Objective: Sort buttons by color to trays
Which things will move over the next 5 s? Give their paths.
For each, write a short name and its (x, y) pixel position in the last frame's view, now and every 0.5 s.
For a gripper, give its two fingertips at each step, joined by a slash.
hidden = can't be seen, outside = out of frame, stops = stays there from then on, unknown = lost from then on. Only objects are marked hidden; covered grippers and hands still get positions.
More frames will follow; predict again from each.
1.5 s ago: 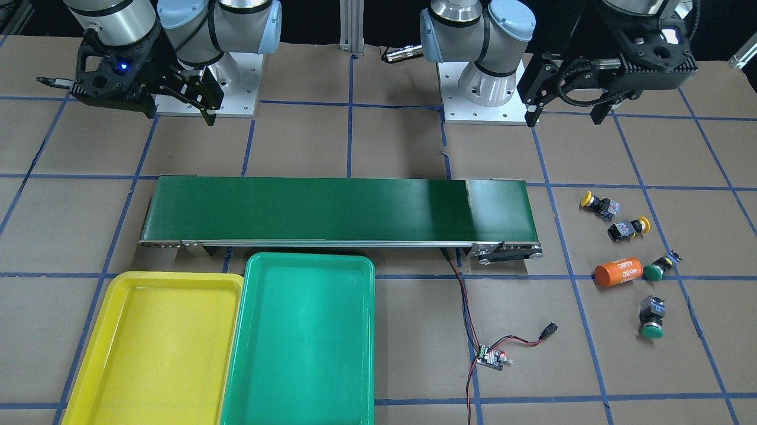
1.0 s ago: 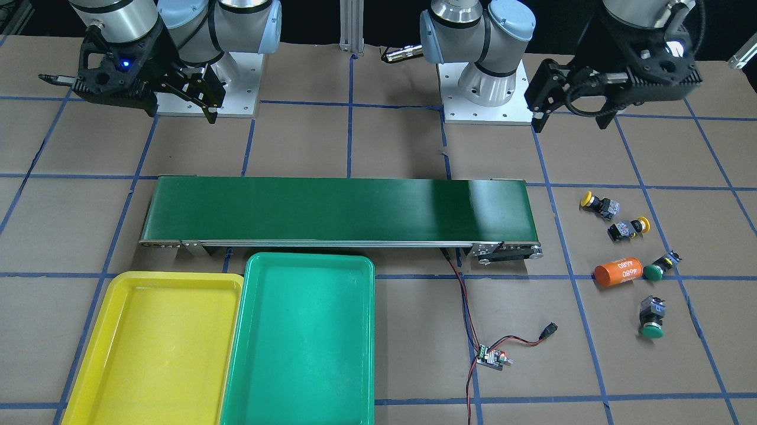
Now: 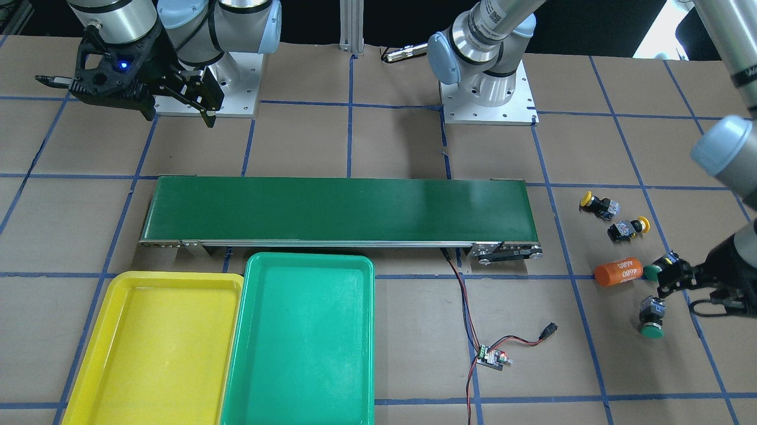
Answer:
green push button: (652, 318) (653, 318) (653, 318) (643, 312) (589, 281) (535, 251) (486, 224) (474, 222) (464, 221) (454, 221) (446, 221)
robot's left gripper: (708, 298)/(660, 293) (694, 330)/(649, 323) (670, 318)/(631, 311) (653, 303)/(639, 300) (614, 270)/(599, 267) (519, 219)/(504, 216) (487, 210)/(472, 209) (549, 216)/(509, 218) (648, 264)/(606, 252) (638, 282)/(603, 255) (632, 288)/(601, 257)

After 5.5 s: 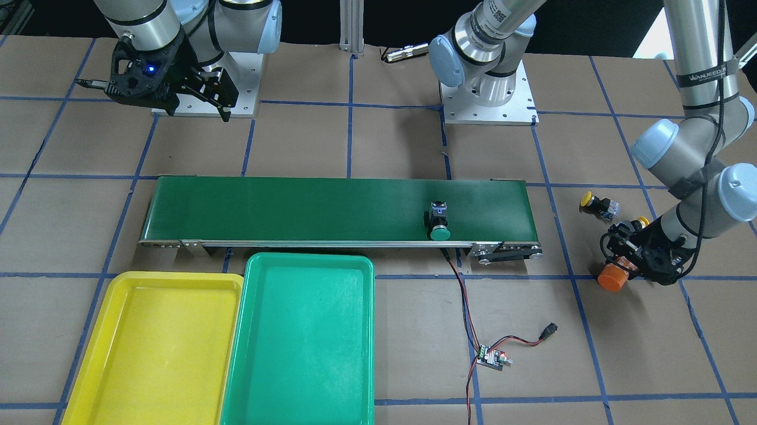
green push button: (439, 221) (429, 221) (421, 221) (412, 221) (404, 221) (395, 221) (387, 221) (379, 221) (370, 221) (362, 221) (353, 221)
orange cylinder with white print: (617, 273) (601, 247) (533, 226) (503, 218) (488, 215) (485, 213) (482, 212) (474, 209) (464, 204) (455, 203) (447, 203)
robot's left gripper: (628, 277)/(605, 259) (611, 247)/(590, 239) (543, 216)/(521, 216) (502, 208)/(481, 209) (498, 212)/(478, 200) (494, 208)/(481, 191) (497, 219)/(482, 193) (539, 220)/(506, 189) (680, 236)/(634, 219) outside outside

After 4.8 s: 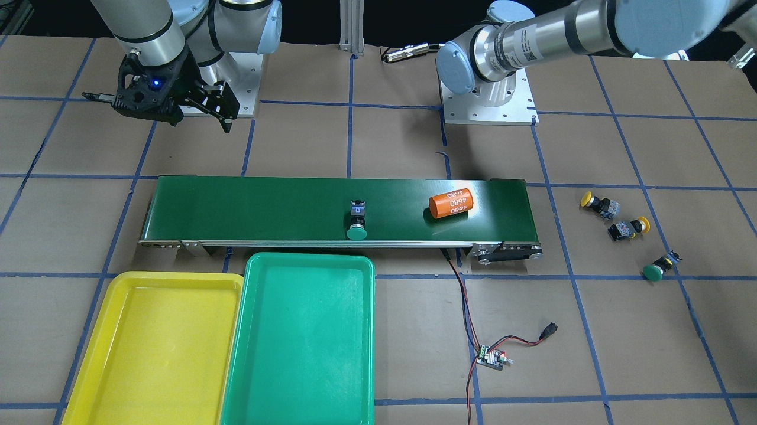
green push button: (357, 221) (349, 221) (341, 221) (333, 220) (325, 220) (316, 220) (308, 220) (300, 220) (292, 220) (284, 221) (274, 221)
orange cylinder with white print: (451, 203) (443, 203) (436, 203) (428, 203) (420, 203) (412, 203) (405, 203) (398, 203) (390, 203) (382, 203) (374, 203)
robot's left gripper: outside outside outside outside outside outside outside outside outside outside outside/(734, 307)
robot's right gripper: (227, 128)/(178, 122) (227, 134)/(178, 128) (227, 136)/(178, 131) (227, 138)/(179, 132) (229, 140)/(181, 135) (238, 154)/(191, 150) (241, 169)/(194, 166) (244, 180)/(198, 176) (276, 189)/(232, 187) (290, 200)/(247, 195) (292, 208)/(253, 203)

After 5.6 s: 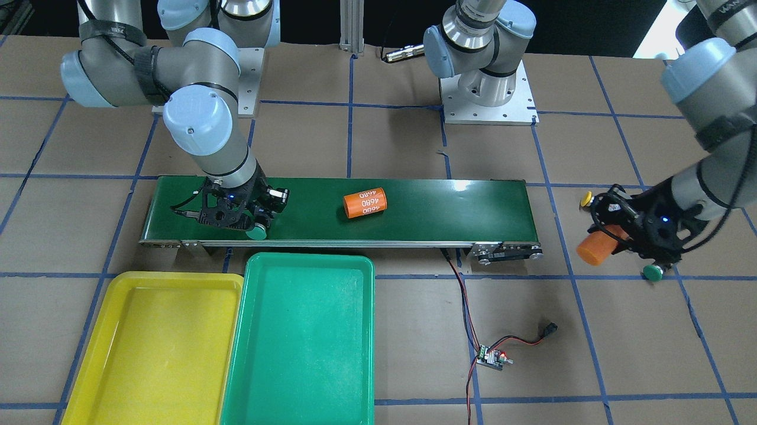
green push button: (259, 221) (243, 251) (268, 283) (299, 314) (310, 326) stops
orange cylinder with white print: (364, 203) (357, 203) (349, 203) (340, 203) (332, 203) (324, 202) (316, 202) (308, 202) (299, 202) (291, 202) (282, 202)
plain orange cylinder: (601, 244) (516, 205) (490, 201) (471, 202) (459, 202) (452, 203) (444, 203) (435, 203) (427, 203) (420, 203) (412, 203)
green push button: (661, 266) (661, 266) (661, 266) (661, 266) (661, 266) (661, 266) (661, 266) (661, 266) (668, 267) (674, 268) (600, 242)
robot's left gripper: (611, 250)/(591, 231) (525, 209)/(510, 189) (485, 211)/(474, 192) (476, 210)/(463, 187) (503, 218)/(478, 185) (643, 244)/(599, 216) (732, 295)/(687, 265) (695, 282)/(660, 254) (678, 277)/(653, 256) (678, 272)/(666, 261) (641, 233)/(628, 222)
robot's right gripper: (272, 213)/(257, 211) (256, 236)/(239, 234) (282, 293)/(265, 292) (296, 290)/(254, 285) (257, 226)/(207, 217) (235, 165)/(182, 155) (237, 158)/(185, 149) (238, 158)/(186, 149) stops

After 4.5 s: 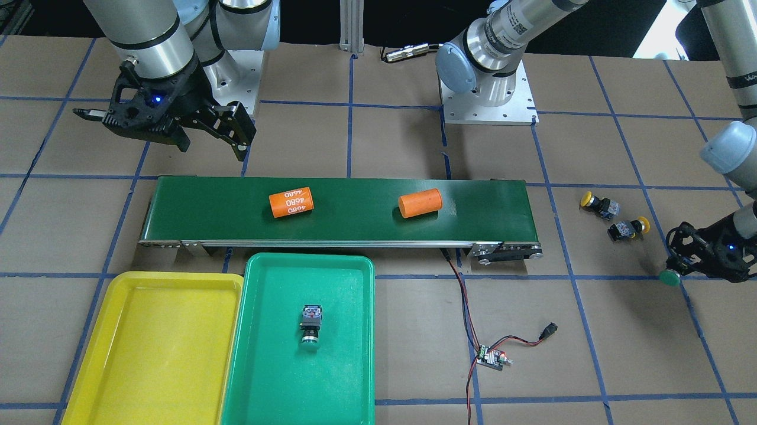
orange cylinder with white print: (291, 202) (283, 202) (274, 202) (266, 202) (258, 202) (250, 202) (241, 202) (232, 201) (223, 201) (214, 201) (205, 200)
plain orange cylinder: (420, 203) (412, 203) (405, 203) (397, 203) (390, 203) (381, 203) (373, 203) (364, 202) (356, 202) (347, 202) (339, 202)
green push button: (677, 269) (602, 242) (528, 216) (483, 206) (470, 211) (462, 210) (453, 210) (445, 210) (436, 210) (428, 210) (419, 210)
robot's left gripper: (678, 272)/(666, 262) (644, 235)/(630, 224) (537, 195)/(522, 190) (484, 201)/(469, 200) (496, 208)/(464, 207) (567, 208)/(524, 210) (632, 214)/(595, 215) (644, 222)/(610, 225) (649, 221)/(618, 229) (646, 223)/(616, 231) (653, 225)/(622, 233)
robot's right gripper: (242, 156)/(189, 148) (243, 155)/(191, 146) (244, 152)/(191, 144) (245, 152)/(193, 144) (245, 152)/(192, 145) (245, 149)/(191, 145) (234, 141)/(180, 135) (225, 136)/(170, 129) stops

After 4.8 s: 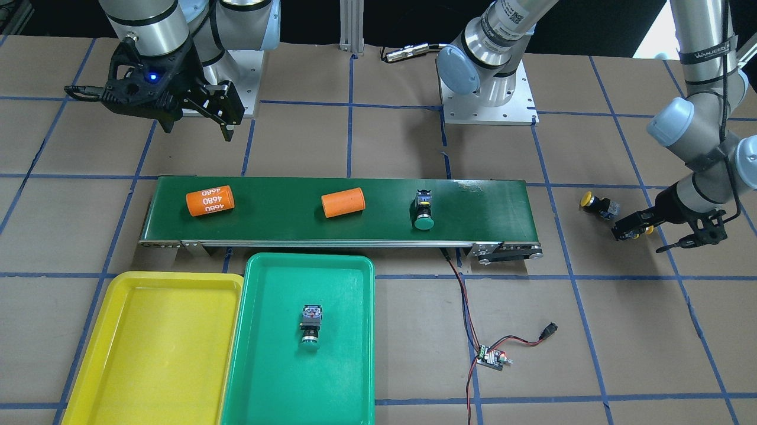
orange cylinder with white print: (209, 201) (200, 200) (191, 200) (182, 199) (172, 199) (162, 199) (153, 198) (123, 217) (95, 235) stops
plain orange cylinder: (343, 202) (334, 202) (325, 202) (316, 202) (307, 202) (298, 202) (289, 202) (280, 202) (271, 202) (262, 201) (254, 201)
green push button: (423, 210) (415, 210) (407, 210) (398, 210) (388, 210) (379, 210) (369, 209) (361, 209) (352, 209) (344, 209) (335, 209)
yellow push button: (633, 230) (633, 230) (633, 229) (634, 228) (631, 227) (560, 216) (489, 205) (468, 207) (458, 210) (449, 210) (441, 210)
robot's left gripper: (648, 225)/(617, 233) (656, 224)/(624, 233) (650, 224)/(619, 232) (642, 225)/(612, 233) (645, 227)/(618, 232) (612, 229)/(579, 228) (506, 208)/(472, 201) (483, 204)/(449, 200) (512, 208)/(470, 204) (600, 203)/(560, 198) (624, 191)/(588, 177)
robot's right gripper: (228, 137)/(173, 129) (228, 137)/(173, 129) (228, 137)/(173, 129) (228, 136)/(174, 128) (229, 136)/(174, 128) (229, 136)/(174, 128) (229, 137)/(175, 129) (230, 137)/(176, 129) (235, 136)/(183, 129) (238, 137)/(186, 130) (245, 143)/(194, 137)

